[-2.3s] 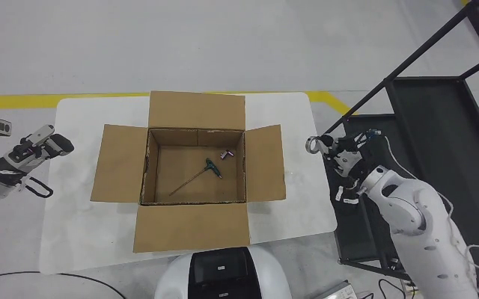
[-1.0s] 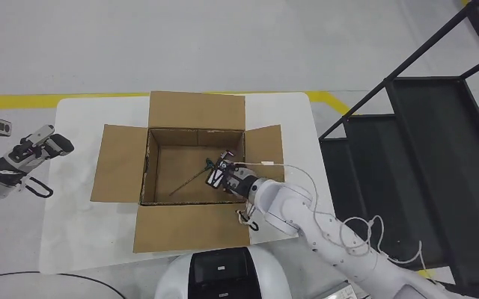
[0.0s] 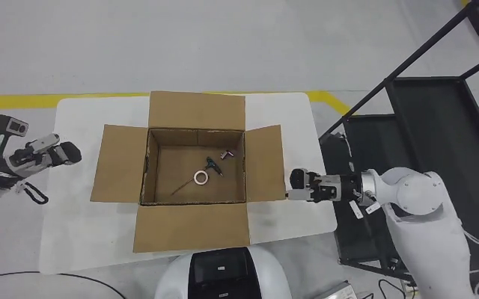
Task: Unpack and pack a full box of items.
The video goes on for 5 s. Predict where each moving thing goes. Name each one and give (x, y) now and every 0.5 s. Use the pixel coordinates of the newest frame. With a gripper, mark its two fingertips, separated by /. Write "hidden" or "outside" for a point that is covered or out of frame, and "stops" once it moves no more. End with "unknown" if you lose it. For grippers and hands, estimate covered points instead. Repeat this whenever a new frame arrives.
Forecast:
robot's left gripper: (82, 148)/(53, 136) (82, 152)/(51, 138) (73, 145)/(53, 124) (100, 147)/(71, 120) (125, 155)/(83, 121) (153, 173)/(137, 142) (156, 177)/(153, 152) (154, 179)/(149, 152) (156, 182)/(154, 158) (147, 164)/(120, 140) (124, 158)/(82, 137)
robot's right gripper: (288, 197)/(290, 179) (289, 197)/(291, 179) (286, 189)/(289, 183) (271, 188)/(271, 184) (251, 194)/(249, 188) (304, 150)/(308, 155) (261, 174)/(266, 172) (218, 189)/(233, 181) (217, 188)/(233, 180) (259, 206)/(268, 200) (245, 239)/(256, 232)

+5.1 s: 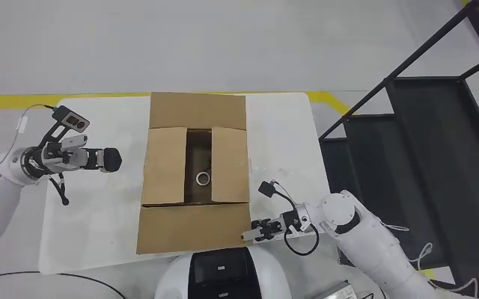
brown cardboard box: (195, 171) (196, 164) (196, 158) (195, 158) (195, 158) (195, 159) (193, 164) (192, 168) stops
robot's left gripper: (123, 159)/(81, 138) (115, 158)/(68, 139) (129, 171)/(90, 157) (154, 184)/(150, 184) (159, 179)/(157, 179) (156, 178)/(151, 178) (155, 181)/(152, 179) (160, 181)/(159, 182) (159, 174)/(156, 175) (157, 163)/(157, 159) (155, 160)/(157, 154)
robot's right gripper: (243, 238)/(252, 232) (246, 242)/(233, 244) (234, 183)/(227, 189) (230, 172)/(228, 178) (261, 117)/(257, 128) (249, 107)/(256, 119) (233, 107)/(238, 120) (236, 115)/(237, 125) (237, 163)/(238, 165) (236, 169)/(239, 172) (269, 162)/(266, 166)

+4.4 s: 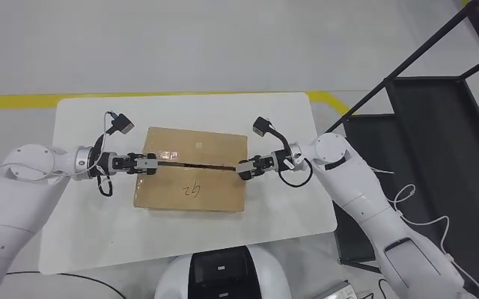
clear adhesive tape strip: (269, 173) (269, 173) (269, 173) (269, 173) (269, 173) (269, 173) (269, 173) (269, 173) (269, 173) (273, 172) (282, 170)
robot's left gripper: (160, 165)/(157, 164) (155, 160)/(157, 153) stops
robot's right gripper: (236, 169)/(239, 172) (258, 162)/(254, 166) (296, 172)/(299, 170) (284, 179)/(300, 163) (279, 178)/(300, 160) (270, 178)/(297, 161) (270, 178)/(293, 165) (266, 180)/(296, 165) (271, 175)/(287, 168) (280, 168)/(283, 166) (286, 169)/(286, 169)

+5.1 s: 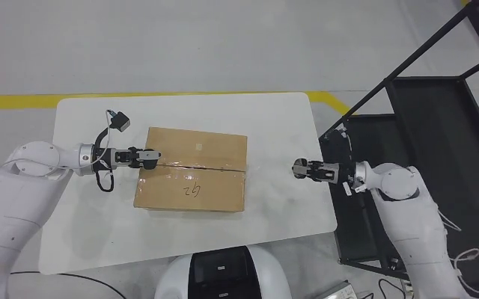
clear adhesive tape strip: (284, 170) (268, 164) (231, 162) (217, 162) (206, 164) (202, 163) (202, 160) (201, 161) stops
robot's right gripper: (291, 168)/(291, 168) (275, 163)/(275, 163) (235, 160)/(235, 160) (211, 161)/(211, 161) (197, 167)/(197, 167) (191, 164)/(191, 164) (186, 155)/(186, 155) (202, 166)/(202, 166) (185, 168)/(185, 169) (184, 166)/(184, 167) (183, 160)/(183, 160)

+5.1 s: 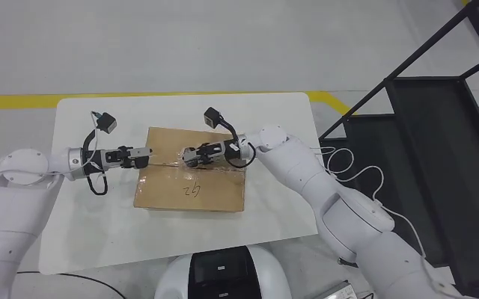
robot's left gripper: (146, 159)/(150, 150) (145, 158)/(148, 150) (139, 157)/(141, 149) (133, 159)/(132, 150) (136, 156)/(134, 145) (101, 137)/(81, 119) (108, 140)/(89, 127) (155, 168)/(147, 167) (191, 179)/(194, 176) (219, 182)/(225, 174) (231, 175)/(243, 167)
robot's right gripper: (182, 158)/(182, 159) (172, 157)/(178, 162) (159, 159)/(169, 162) (151, 158)/(154, 154) (151, 160)/(152, 154) (145, 161)/(147, 151) (186, 157)/(186, 145) (241, 180)/(237, 168) (270, 172)/(263, 164) (299, 168)/(290, 162) (305, 170)/(296, 164)

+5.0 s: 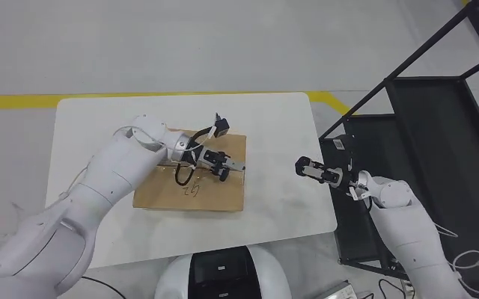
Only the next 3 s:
robot's left gripper: (231, 175)/(243, 167) (209, 168)/(220, 154) (187, 169)/(195, 160) (161, 158)/(157, 142) (141, 155)/(134, 134) (148, 159)/(143, 137) unknown
robot's right gripper: (305, 170)/(296, 164) (299, 172)/(290, 164) (296, 173)/(287, 163) stops

